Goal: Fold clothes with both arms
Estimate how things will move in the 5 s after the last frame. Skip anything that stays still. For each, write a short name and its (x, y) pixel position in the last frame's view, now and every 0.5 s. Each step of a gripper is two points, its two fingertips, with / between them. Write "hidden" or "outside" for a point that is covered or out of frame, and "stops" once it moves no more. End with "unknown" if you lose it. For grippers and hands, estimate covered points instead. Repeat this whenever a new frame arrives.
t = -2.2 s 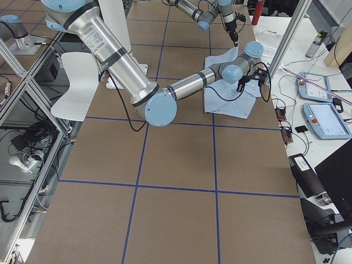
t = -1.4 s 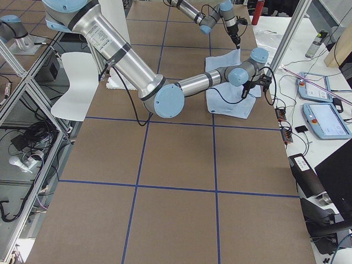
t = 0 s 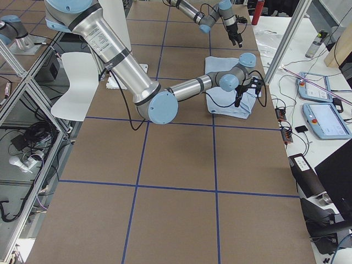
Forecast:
light blue shirt: (230, 87) (230, 87) (230, 87) (230, 87) (228, 88) (218, 92) (207, 97) (195, 100) (181, 101) (167, 103) (163, 103)
robot's left gripper: (235, 46)/(240, 48) (234, 45)/(239, 47) (233, 45)/(238, 47) (232, 44)/(238, 46) (232, 44)/(238, 46) (232, 44)/(237, 45) (230, 42)/(235, 44) (227, 40)/(232, 41) (225, 38)/(230, 39) (218, 44)/(221, 45) (195, 55)/(200, 56)
robot's right gripper: (239, 95)/(236, 106) (222, 101)/(219, 112) (214, 105)/(211, 114) (210, 109)/(210, 112) (210, 109)/(210, 109) (200, 107)/(200, 107) (176, 106)/(176, 106) (136, 99)/(136, 100) (122, 93)/(121, 96) (148, 82)/(145, 94) (178, 75)/(175, 89)

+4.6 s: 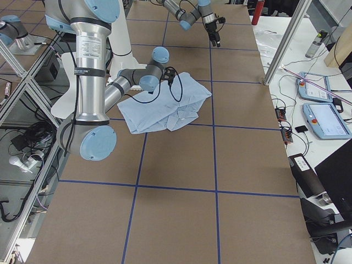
light blue shirt: (163, 103) (163, 103) (163, 103) (163, 103) (163, 103) (164, 103) (168, 101) (182, 94) (197, 88) (207, 83) (206, 83)
robot's left gripper: (213, 48)/(217, 49) (190, 57)/(196, 58) (184, 68)/(190, 72) (183, 72)/(188, 76) (183, 73)/(188, 76) (184, 74)/(186, 75) (191, 71)/(192, 71) (214, 61)/(214, 61) (235, 61)/(235, 61) (241, 61)/(241, 61) (239, 58)/(243, 60)
robot's right gripper: (156, 79)/(153, 92) (182, 76)/(179, 90) (189, 81)/(188, 94) (190, 81)/(189, 94) (190, 81)/(189, 94) (190, 80)/(189, 94) (191, 80)/(189, 94) (192, 80)/(190, 93) (194, 80)/(193, 93) (195, 79)/(194, 92) (196, 77)/(195, 91)

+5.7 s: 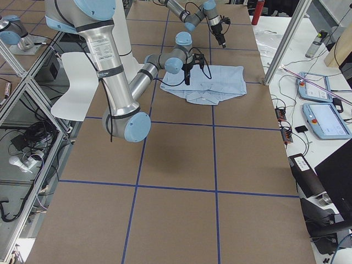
robot's left gripper: (221, 46)/(224, 48) (208, 35)/(211, 38) (206, 35)/(209, 37) (206, 35)/(209, 38) (205, 36)/(208, 39) (205, 37)/(208, 40) (203, 41)/(206, 43) (203, 41)/(206, 44) (200, 43)/(203, 45) (186, 51)/(190, 54) (173, 59)/(176, 64)
robot's right gripper: (189, 73)/(188, 85) (181, 75)/(182, 83) (177, 80)/(179, 87) (175, 83)/(177, 90) (174, 86)/(176, 92) (176, 87)/(179, 94) (178, 98)/(182, 104) (183, 96)/(187, 102) (188, 84)/(192, 92) (185, 78)/(187, 87) (181, 75)/(182, 85)

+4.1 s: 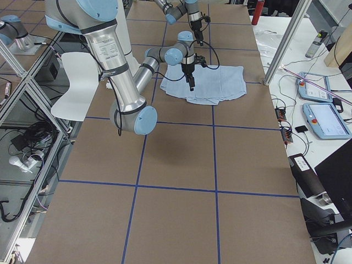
robot's left gripper: (199, 44)/(202, 47) (184, 53)/(187, 55) (172, 60)/(175, 64) (171, 62)/(173, 67) (170, 64)/(172, 68) (170, 65)/(171, 68) stops
robot's right gripper: (188, 83)/(192, 91) (185, 77)/(186, 86) (181, 75)/(182, 85) (181, 75)/(182, 85) (181, 75)/(181, 85) (180, 75)/(181, 85) (180, 75)/(181, 85) (179, 74)/(180, 84) (171, 71)/(166, 81) (171, 79)/(162, 86) (172, 83)/(162, 89)

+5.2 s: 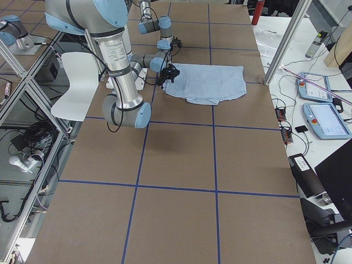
light blue shirt: (204, 84) (204, 84) (204, 84) (204, 84) (204, 84) (204, 83) (202, 83) (195, 81) (189, 80) (183, 79) (177, 79)
robot's left gripper: (170, 67)/(170, 67) (170, 67)/(170, 67) (170, 67)/(170, 67) (170, 68)/(170, 68) (170, 68)/(170, 68) (170, 68)/(170, 68) (169, 64)/(169, 64) (166, 56)/(166, 56) (159, 50)/(159, 50) (150, 42)/(150, 42) (153, 41)/(153, 41)
robot's right gripper: (172, 83)/(162, 89) (170, 84)/(160, 89) (168, 84)/(161, 89) (167, 86)/(162, 89) (166, 86)/(164, 87) (165, 86)/(165, 86) (164, 83)/(163, 83) (159, 76)/(159, 76) (150, 68)/(150, 68) (146, 61)/(146, 61) (155, 62)/(155, 62)

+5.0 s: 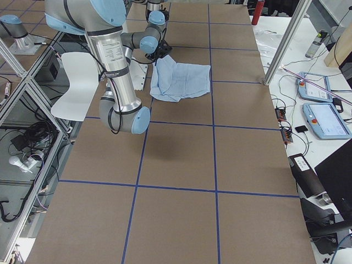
light blue shirt: (177, 79) (179, 79) (182, 79) (184, 79) (187, 80) stops
robot's left gripper: (154, 41)/(154, 41) (158, 43)/(158, 43) (170, 44)/(170, 44) (186, 50)/(186, 50) (199, 55)/(199, 55) (207, 60)/(207, 60) (207, 60)/(208, 62) (207, 54)/(210, 59) (205, 41)/(207, 45) (205, 22)/(206, 27) (205, 4)/(203, 9)
robot's right gripper: (155, 62)/(155, 62) (159, 63)/(159, 63) (172, 67)/(172, 67) (192, 71)/(192, 71) (203, 78)/(203, 78) (205, 83)/(205, 83) (210, 81)/(205, 85) (217, 76)/(210, 85) (225, 89)/(221, 99) (230, 115)/(231, 127) (225, 141)/(230, 156)

